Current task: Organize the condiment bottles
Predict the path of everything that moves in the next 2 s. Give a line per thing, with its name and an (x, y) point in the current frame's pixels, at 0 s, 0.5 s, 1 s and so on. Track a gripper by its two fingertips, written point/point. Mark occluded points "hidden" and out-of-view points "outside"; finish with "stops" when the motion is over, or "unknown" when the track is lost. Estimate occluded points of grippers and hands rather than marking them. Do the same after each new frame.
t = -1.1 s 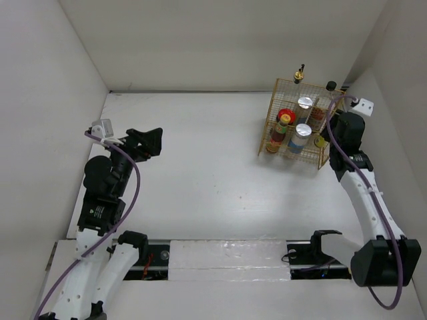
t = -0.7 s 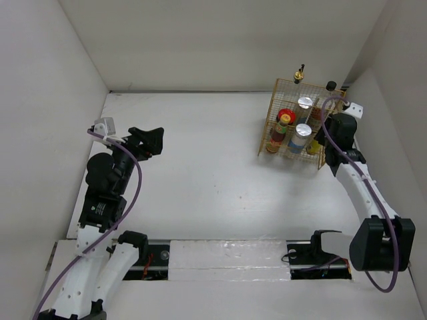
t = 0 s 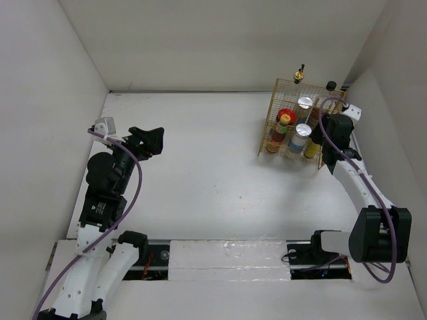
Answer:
robot's right gripper: (318, 129)/(331, 136) (312, 111)/(335, 120) (213, 166)/(225, 149) (181, 201)/(191, 181) (176, 208)/(185, 188)

